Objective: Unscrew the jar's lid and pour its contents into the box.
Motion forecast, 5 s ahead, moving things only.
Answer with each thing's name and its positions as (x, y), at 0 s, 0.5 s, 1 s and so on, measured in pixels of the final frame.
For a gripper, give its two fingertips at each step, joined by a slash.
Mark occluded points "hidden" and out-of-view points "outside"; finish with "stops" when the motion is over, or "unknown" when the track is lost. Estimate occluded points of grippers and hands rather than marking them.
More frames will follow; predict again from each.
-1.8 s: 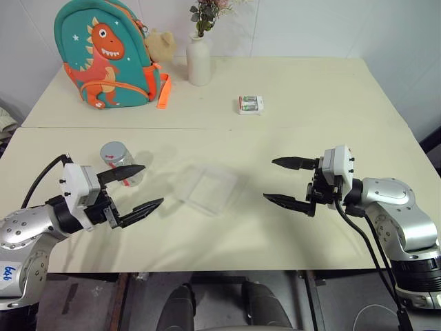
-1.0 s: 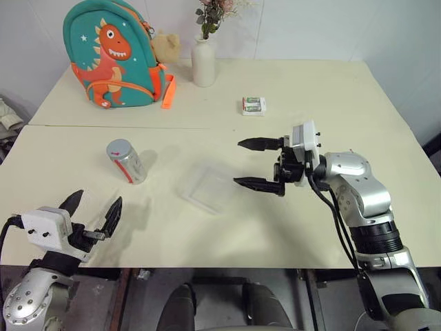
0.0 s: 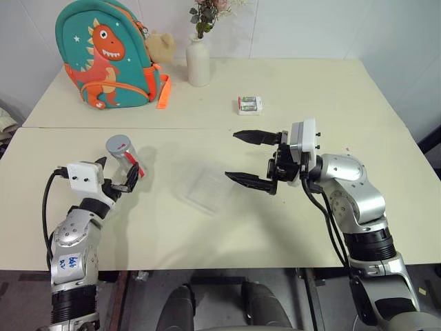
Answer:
silver jar with red stripe: (127, 159) (128, 160) (129, 160) (128, 160) (125, 161) (121, 156) (157, 165) (194, 174) (197, 176) (207, 184) (199, 181)
round gray lid with red mark: (118, 144) (120, 145) (122, 145) (121, 146) (116, 146) (113, 140) (152, 148) (191, 156) (194, 158) (204, 167) (195, 163)
left gripper: (106, 157)/(137, 162) (108, 154)/(141, 157) (110, 151)/(144, 152) (112, 150)/(145, 148) (109, 152)/(137, 151) (105, 148)/(133, 146) (151, 155)/(168, 164) (196, 163)/(204, 182) (201, 163)/(212, 181) (218, 173)/(225, 194) (212, 170)/(218, 191)
right gripper: (233, 134)/(225, 173) (232, 135)/(224, 174) (231, 136)/(224, 175) (231, 137)/(223, 175) (230, 137)/(223, 175) (230, 137)/(223, 174) (211, 139)/(203, 174) (192, 140)/(183, 174) (187, 143)/(180, 169) (188, 154)/(194, 183) (187, 146)/(197, 184)

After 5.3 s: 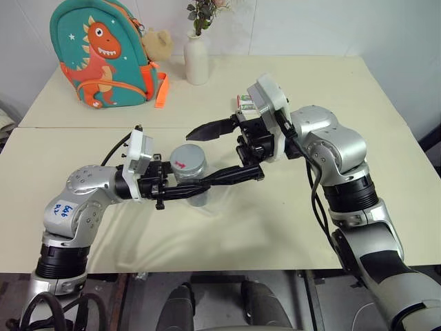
round gray lid with red mark: (187, 159) (182, 158) (182, 157) (183, 161) (184, 160) (185, 160) (185, 158) (185, 159) (185, 160) (185, 157) (209, 137)
left gripper: (205, 166)/(210, 186) (199, 164)/(205, 184) (198, 163)/(205, 183) (200, 167)/(206, 187) (200, 167)/(207, 186) (201, 166)/(208, 186) (201, 166)/(208, 185) (201, 166)/(208, 185) (201, 167)/(208, 186) (201, 168)/(208, 187) (196, 166)/(204, 185)
right gripper: (186, 138)/(197, 182) (188, 135)/(195, 175) (188, 134)/(190, 170) (217, 117)/(211, 146) (199, 125)/(194, 157) (181, 133)/(177, 169) (187, 131)/(184, 166) (208, 126)/(207, 157) (195, 135)/(196, 168) (178, 142)/(179, 172) (202, 129)/(200, 149)

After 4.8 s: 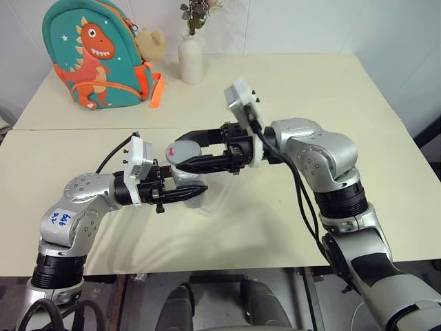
silver jar with red stripe: (189, 179) (178, 174) (167, 167) (166, 167) (162, 168) (164, 145) (183, 118) (193, 116) (175, 116) (128, 121) (92, 143)
round gray lid with red mark: (183, 152) (247, 115) (277, 156) (280, 169) stops
left gripper: (201, 168)/(208, 187) (189, 163)/(197, 181) (177, 156)/(188, 174) (175, 156)/(185, 173) (172, 158)/(178, 177) (175, 132)/(175, 149) (194, 119)/(199, 114) (205, 123)/(211, 114) (180, 119)/(187, 106) (119, 115)/(143, 122) (81, 138)/(108, 139)
right gripper: (174, 142)/(176, 166) (243, 108)/(237, 122) (278, 148)/(266, 159) (287, 139)/(273, 160) (277, 137)/(273, 172) (272, 146)/(269, 181) (265, 145)/(259, 177) (262, 144)/(254, 174) (261, 146)/(254, 176) (258, 146)/(253, 177) (253, 148)/(249, 180)

